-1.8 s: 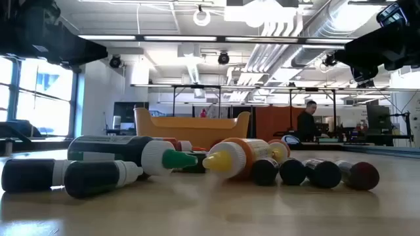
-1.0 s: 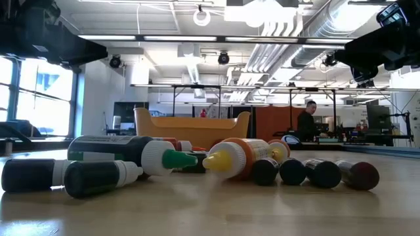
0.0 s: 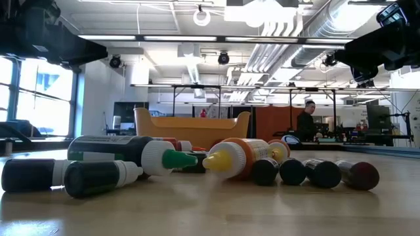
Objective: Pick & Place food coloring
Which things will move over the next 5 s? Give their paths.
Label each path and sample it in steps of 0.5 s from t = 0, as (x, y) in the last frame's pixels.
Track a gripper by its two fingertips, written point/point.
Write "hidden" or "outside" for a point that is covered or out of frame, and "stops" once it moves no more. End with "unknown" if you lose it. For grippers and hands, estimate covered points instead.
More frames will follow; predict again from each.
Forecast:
robot's left gripper: (108, 54)/(106, 51) (108, 54)/(106, 51) (108, 55)/(106, 51) (108, 55)/(106, 51) (108, 55)/(106, 51) (108, 54)/(106, 51) (108, 55)/(106, 51) (108, 54)/(106, 51) (108, 54)/(106, 50) (108, 54)/(106, 48) outside

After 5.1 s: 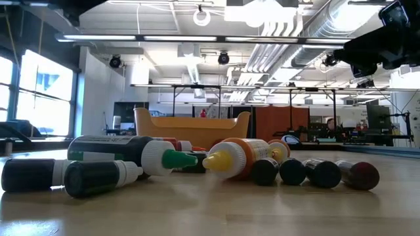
red food coloring bottle: (163, 149) (163, 149) (163, 149) (163, 149) (164, 149) (166, 149) (165, 149) (160, 149) (159, 140) (172, 81) (197, 26)
robot's left gripper: outside (145, 28)/(144, 19) (167, 57)/(169, 50) (159, 117)/(164, 114) (154, 139)/(158, 139) (157, 153)/(161, 155) (160, 154)/(162, 157) (168, 155)/(170, 161) (171, 150)/(173, 154) (199, 90)/(201, 91) (195, 3)/(198, 1)
robot's right gripper: (343, 46)/(334, 52) (341, 19)/(332, 26) (323, 16)/(316, 23) (316, 32)/(309, 38) (316, 44)/(310, 51) (315, 47)/(309, 55) (315, 47)/(308, 54) (315, 47)/(309, 55) (315, 47)/(309, 55) (315, 45)/(308, 53) (312, 36)/(305, 44)

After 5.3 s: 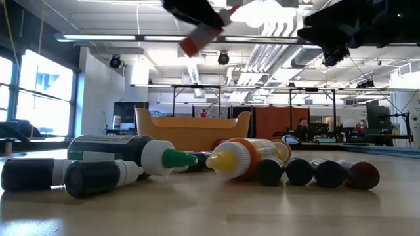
red food coloring bottle: (206, 32) (237, 37) (243, 43) (229, 68) (217, 107) (216, 124) (216, 128) stops
robot's left gripper: (222, 31)/(224, 29) (241, 35)/(243, 28) (241, 34)/(244, 27) (224, 67)/(228, 65) (218, 109)/(224, 109) (216, 121)/(221, 121) (212, 123)/(221, 124) (218, 103)/(226, 105) (216, 39)/(222, 33) outside outside
robot's right gripper: (302, 22)/(296, 31) (247, 21)/(247, 27) (234, 16)/(234, 22) (240, 13)/(242, 16) (261, 0)/(262, 6) (262, 12)/(262, 17) (264, 7)/(262, 13) (266, 13)/(263, 18) (276, 49)/(264, 52) (282, 117)/(264, 117) (288, 140)/(266, 135)

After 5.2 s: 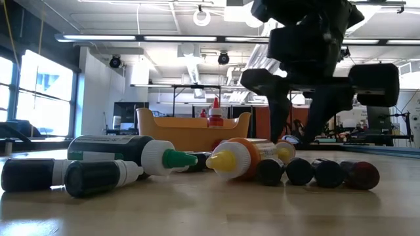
orange bottle with yellow tip: (283, 151) (288, 151) (280, 151) (274, 151) (274, 151) (276, 151) (288, 128) (236, 81) (211, 65) (218, 57) (231, 63)
robot's right gripper: (302, 147)/(275, 140) (299, 171)/(272, 162) (279, 160)/(255, 149) (290, 158)/(267, 148) (286, 160)/(264, 153) (284, 159)/(270, 156) (279, 125)/(266, 121) (217, 10)/(210, 12) (188, 60)/(185, 61) (214, 33)/(210, 36) (228, 56)/(226, 58)

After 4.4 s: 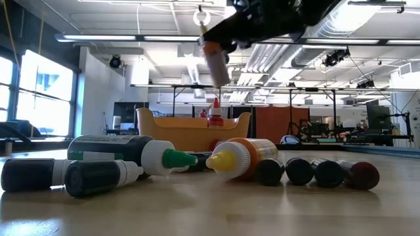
orange bottle with yellow tip: (215, 58) (233, 56) (225, 89) (220, 111) (219, 121) (219, 125) (219, 128) stops
robot's left gripper: outside outside outside outside outside outside outside outside outside (172, 34)/(144, 9) (179, 111)/(146, 93)
robot's right gripper: (206, 36)/(201, 39) (229, 41)/(227, 42) (216, 72)/(215, 74) (214, 94)/(213, 95) (213, 99)/(213, 100) (213, 99)/(213, 101) (213, 82)/(213, 84) (241, 41)/(230, 46) (250, 56)/(235, 55) (254, 48)/(246, 46) (257, 45)/(250, 44)

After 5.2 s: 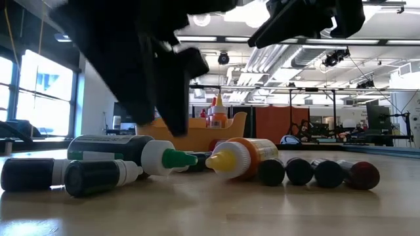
large green food coloring bottle: (125, 157) (116, 156) (108, 155) (103, 155) (103, 155) (104, 155) (104, 155) (104, 155) (127, 100) (151, 46) (172, 9)
robot's left gripper: (180, 140)/(148, 132) (176, 153)/(152, 155) (157, 155)/(133, 159) (153, 157)/(128, 162) (162, 157)/(138, 160) (154, 157)/(130, 163) (149, 166)/(123, 174) (150, 172)/(124, 182) (146, 170)/(133, 174) (191, 50)/(181, 46) outside/(205, 1)
robot's right gripper: (257, 44)/(250, 43) (256, 44)/(250, 43) (257, 43)/(249, 42) (257, 43)/(249, 42) (257, 43)/(249, 42) (257, 43)/(249, 42) (257, 43)/(249, 42) (257, 43)/(249, 42) (257, 43)/(249, 42) (259, 46)/(251, 44) (291, 24)/(283, 24)

